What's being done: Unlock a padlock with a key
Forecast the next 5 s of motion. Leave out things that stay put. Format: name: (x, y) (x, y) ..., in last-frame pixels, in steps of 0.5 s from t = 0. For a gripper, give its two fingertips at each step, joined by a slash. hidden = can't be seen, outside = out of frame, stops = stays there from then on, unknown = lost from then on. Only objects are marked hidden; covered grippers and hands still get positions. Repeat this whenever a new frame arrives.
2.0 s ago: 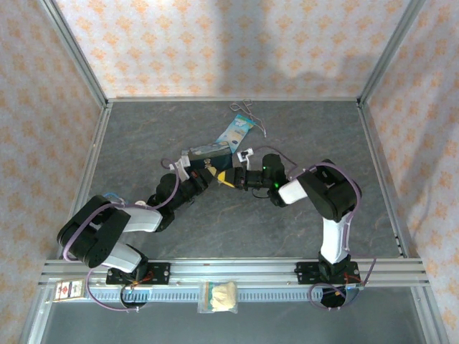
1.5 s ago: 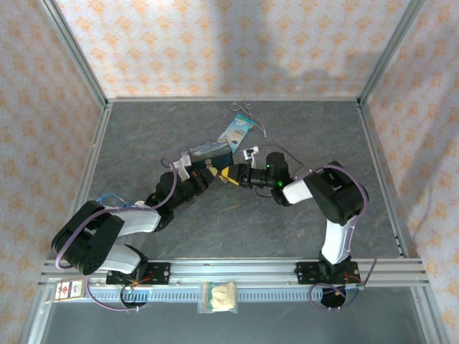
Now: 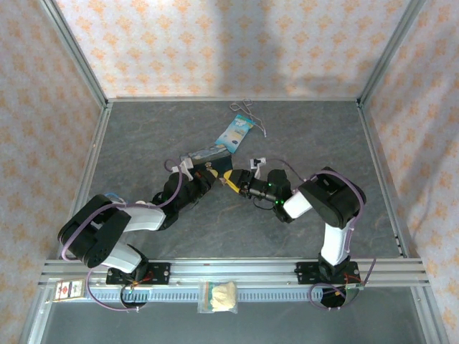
robot's right gripper: (222, 180)/(225, 182) (220, 183)/(222, 184) (221, 183)/(221, 183) (219, 180)/(219, 180) (216, 180)/(216, 180) (214, 180)/(214, 180) (214, 175)/(214, 181) (216, 176)/(219, 183) (220, 177)/(226, 174) (219, 188)/(224, 181) (216, 184)/(221, 177)

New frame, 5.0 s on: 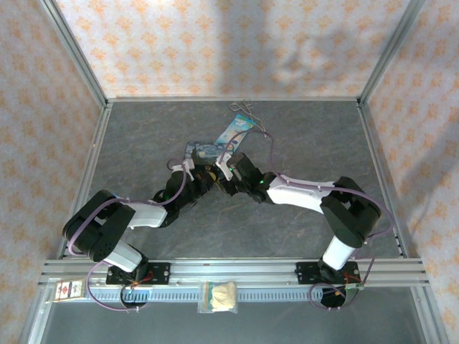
robot's left gripper: (218, 175)/(218, 175) (217, 179)/(217, 179) (220, 183)/(220, 182) (223, 184)/(223, 184) (223, 183)/(224, 183) (224, 181)/(224, 181) (223, 179)/(223, 179) (221, 178)/(221, 178) (221, 178)/(221, 178) (221, 178)/(221, 178) (218, 182)/(218, 182)
robot's right gripper: (216, 184)/(221, 177) (222, 183)/(228, 176) (222, 191)/(227, 184) (218, 197)/(222, 190) (217, 196)/(222, 188) (220, 194)/(224, 187) (219, 190)/(219, 190) (218, 190)/(218, 190) (218, 190)/(218, 190) (219, 190)/(219, 190) (221, 186)/(225, 181)

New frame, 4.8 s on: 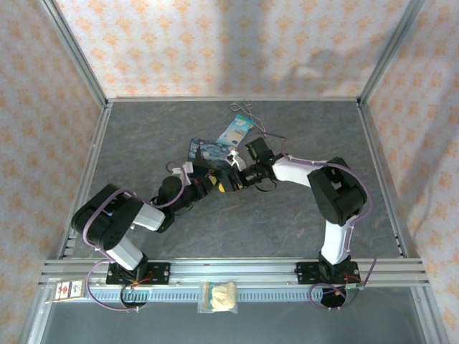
silver keys on a ring: (222, 188) (217, 189) (213, 190) (211, 190) hidden hidden hidden hidden hidden (215, 185) (215, 187)
robot's left gripper: (219, 180)/(219, 180) (219, 184)/(219, 184) (205, 184)/(215, 178) (178, 174)/(188, 163) (177, 175)/(186, 165) (177, 176)/(185, 166) (174, 173)/(181, 163) (173, 171)/(181, 162) (179, 170)/(187, 161) (190, 176)/(195, 171) (203, 180)/(207, 176)
robot's right gripper: (219, 191)/(222, 187) (225, 177)/(232, 170) (222, 177)/(231, 169) (198, 201)/(206, 191) (201, 196)/(210, 188) (208, 195)/(214, 189) (217, 187)/(218, 186) (218, 193)/(219, 192) (216, 190)/(216, 189) (210, 186)/(211, 185) (208, 190)/(209, 189)

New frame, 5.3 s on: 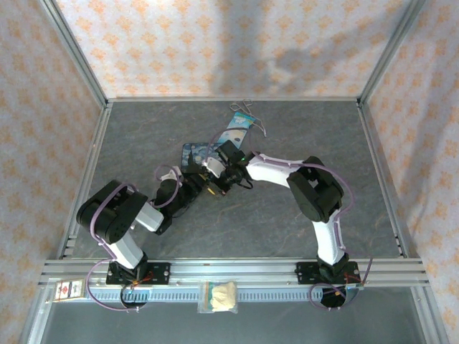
small black padlock: (203, 178) (203, 178) (203, 179) (204, 181) (201, 181) (194, 181) (191, 185) (212, 191) (234, 198) (251, 203) (253, 203)
silver keys on a ring: (216, 189) (216, 189) (216, 191) (215, 193) (213, 191) (207, 189) (202, 189) (220, 200) (237, 210) (251, 218) (252, 217)
robot's left gripper: (206, 180)/(209, 176) (208, 178)/(209, 177) (210, 177)/(210, 177) (208, 177)/(208, 177) (206, 178)/(206, 178) (198, 177)/(198, 177) (192, 178)/(192, 178) (208, 176)/(208, 176) (255, 194)/(255, 194) (258, 194)/(261, 195) (244, 172)/(253, 172)
robot's right gripper: (208, 191)/(208, 190) (207, 190)/(208, 189) (211, 191)/(214, 184) (217, 159)/(228, 155) (215, 160)/(226, 159) (216, 161)/(224, 162) (217, 158)/(226, 159) (222, 141)/(245, 138) (253, 154)/(278, 152) (272, 155)/(297, 157) (292, 150)/(317, 153)

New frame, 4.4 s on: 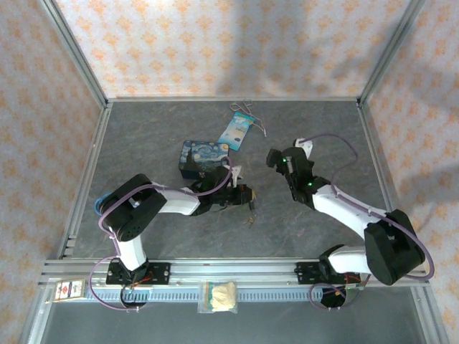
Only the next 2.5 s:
robot's left gripper: (259, 195)/(259, 195) (249, 185)/(258, 186) (177, 124)/(195, 121) (127, 153)/(149, 145) (130, 162)/(153, 156) (128, 158)/(153, 151)
robot's right gripper: (269, 155)/(294, 157) (286, 151)/(311, 153) (306, 152)/(330, 155) (305, 160)/(329, 161) stops

